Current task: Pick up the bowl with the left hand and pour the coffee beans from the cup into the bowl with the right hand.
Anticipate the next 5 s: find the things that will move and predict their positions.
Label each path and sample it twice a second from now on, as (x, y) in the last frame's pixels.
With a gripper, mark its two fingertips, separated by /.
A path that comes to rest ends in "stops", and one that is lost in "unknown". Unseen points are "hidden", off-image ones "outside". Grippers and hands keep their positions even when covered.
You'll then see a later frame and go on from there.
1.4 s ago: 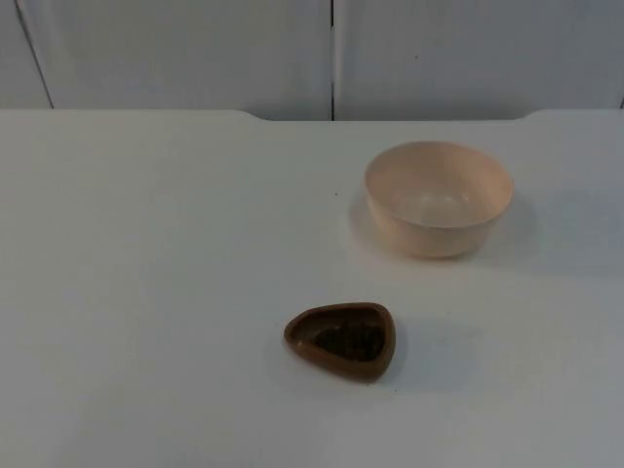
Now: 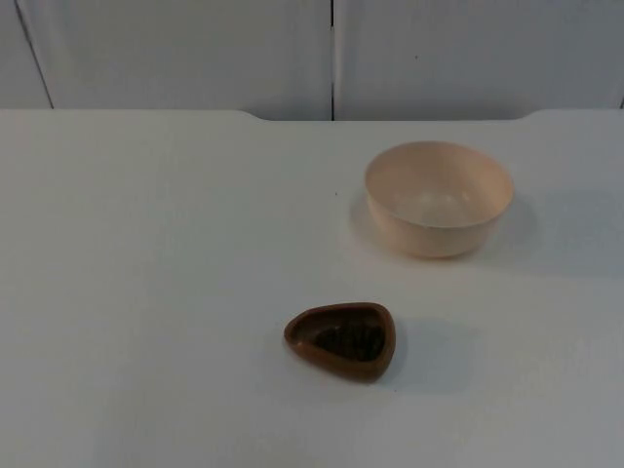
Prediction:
robot's left gripper: outside outside outside outside outside (95, 133)/(185, 105) (197, 129)/(278, 102) (269, 134)/(345, 107) (323, 153)/(397, 134) (314, 179)/(388, 169) (305, 212)/(376, 205)

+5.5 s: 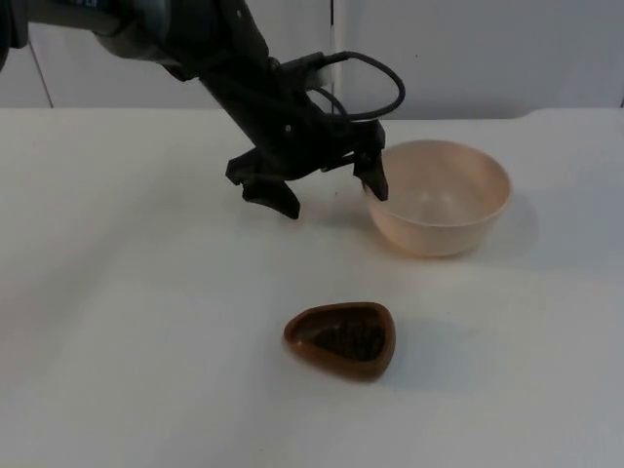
pale pink bowl: (437, 197) (429, 198) (420, 196) (401, 163) (359, 152) (273, 210) (251, 237) (230, 264) (217, 280) stops
robot's left gripper: (310, 213)/(379, 198) (325, 211)/(368, 201) (349, 180)/(351, 180) (336, 147)/(337, 147) (286, 123)/(288, 123) (191, 184)/(193, 184) (126, 261)/(128, 261) (114, 269)/(115, 269) (118, 260)/(120, 260) stops

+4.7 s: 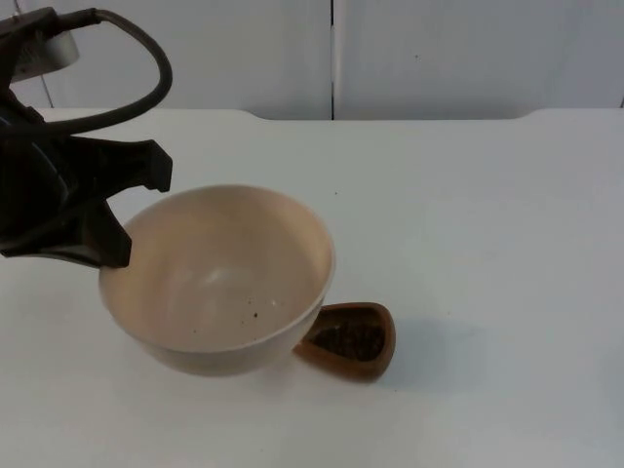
pale pink bowl: (217, 279) (219, 278) (220, 275) (221, 269) (222, 265) (224, 262) stops
brown wooden cup: (343, 340) (343, 340) (343, 340) (343, 340) (343, 340) (343, 340) (343, 340) (348, 340) (360, 339) (372, 338) (373, 337)
dark coffee beans: (351, 342) (351, 342) (351, 342) (351, 342) (351, 342) (351, 342) (351, 342) (356, 342) (368, 341) (380, 340) (381, 339)
robot's left gripper: (118, 260)/(120, 260) (120, 260)/(122, 259) (120, 259)/(122, 259) (122, 252)/(124, 252) (123, 249)/(125, 248) (126, 247)/(128, 246) stops
robot's right gripper: outside outside outside (592, 273)/outside (422, 259)/(529, 261) (414, 301)/(505, 302) (387, 315)/(470, 320) (378, 338)/(454, 343) (383, 350)/(452, 353) (404, 348)/(427, 349) (409, 345)/(421, 345)

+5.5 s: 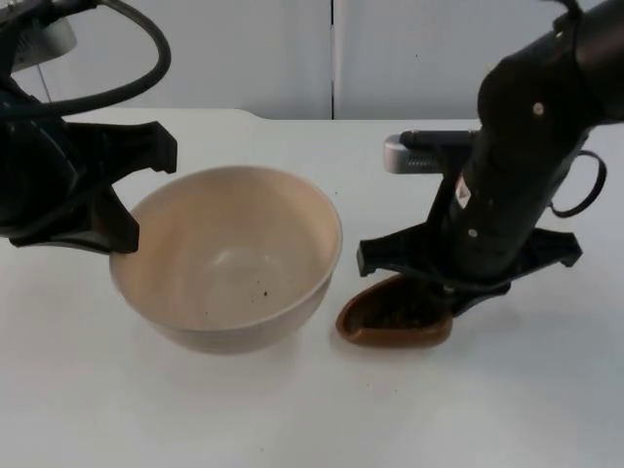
brown wooden cup: (398, 312) (462, 240) (536, 139) (485, 126) (435, 112) (337, 126) (309, 125) (297, 101) (273, 48) (253, 12) (236, 0)
dark coffee beans: (405, 316) (469, 242) (541, 139) (490, 125) (438, 111) (336, 125) (301, 128) (284, 110) (255, 73) (238, 65) (228, 131)
robot's right gripper: (429, 313)/(441, 312) (493, 244)/(506, 244) (572, 132)/(587, 130) (588, 58)/(603, 57) (527, 66)/(542, 64) (342, 109)/(356, 103) (341, 94)/(354, 87) (316, 37)/(327, 25) outside outside outside

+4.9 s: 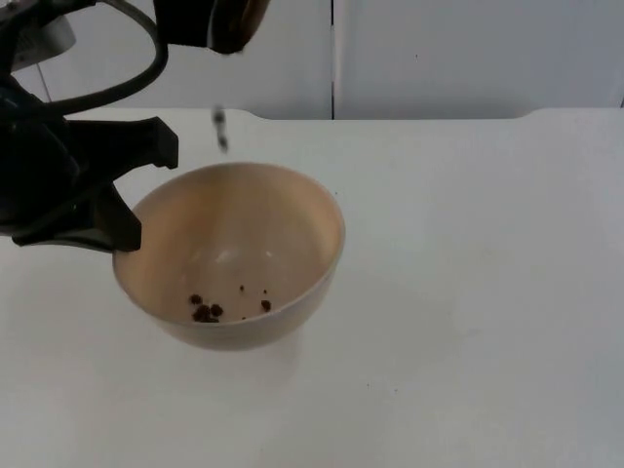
pale pink bowl: (228, 255) (228, 255) (228, 255) (228, 255) (228, 255) (228, 255) (229, 254) (229, 253) (229, 253) (228, 269) (228, 281)
brown wooden cup: (239, 0) (223, 0) (224, 0) (223, 0) (230, 0) (254, 6) (291, 38) (304, 69) (317, 100) (381, 123) (452, 199)
dark coffee beans: (227, 88) (229, 304) (232, 307) (232, 307) (233, 307) (233, 307) (234, 306) (234, 305) (234, 304) (230, 319) (228, 328)
robot's left gripper: (130, 244)/(132, 243) (130, 244)/(132, 243) (130, 244)/(132, 243) (131, 244)/(132, 243) (131, 244)/(132, 243) (131, 244)/(132, 243) (131, 243)/(133, 243) (131, 243)/(133, 242) (131, 242)/(133, 241) (135, 263)/(137, 263) (139, 269)/(141, 269)
robot's right gripper: outside outside outside outside outside outside outside (332, 51)/(343, 41) (349, 70)/(361, 64) (393, 87)/(405, 82) (475, 195)/(486, 191)

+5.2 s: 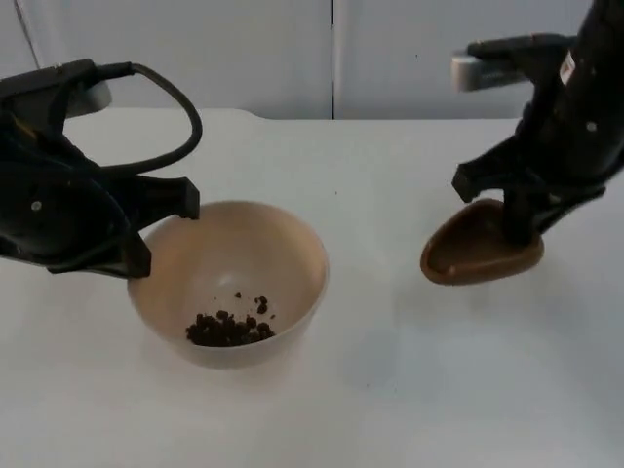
pale pink bowl: (228, 284) (227, 316) stops
brown wooden cup: (483, 244) (520, 289) (524, 317) (526, 326) (527, 332) stops
dark coffee beans: (228, 331) (228, 359) stops
robot's left gripper: (141, 271)/(143, 271) (146, 303)/(147, 303) (146, 304)/(148, 303) (146, 303)/(148, 303) (125, 306)/(169, 300) (114, 306)/(180, 296) (104, 239)/(173, 225) (41, 129)/(121, 115) outside outside outside
robot's right gripper: (507, 233)/(518, 230) (549, 286)/(560, 285) (554, 319)/(566, 318) (558, 332)/(569, 332) (559, 332)/(570, 332) (549, 331)/(578, 330) (532, 288)/(593, 287) (608, 120)/outside outside outside outside

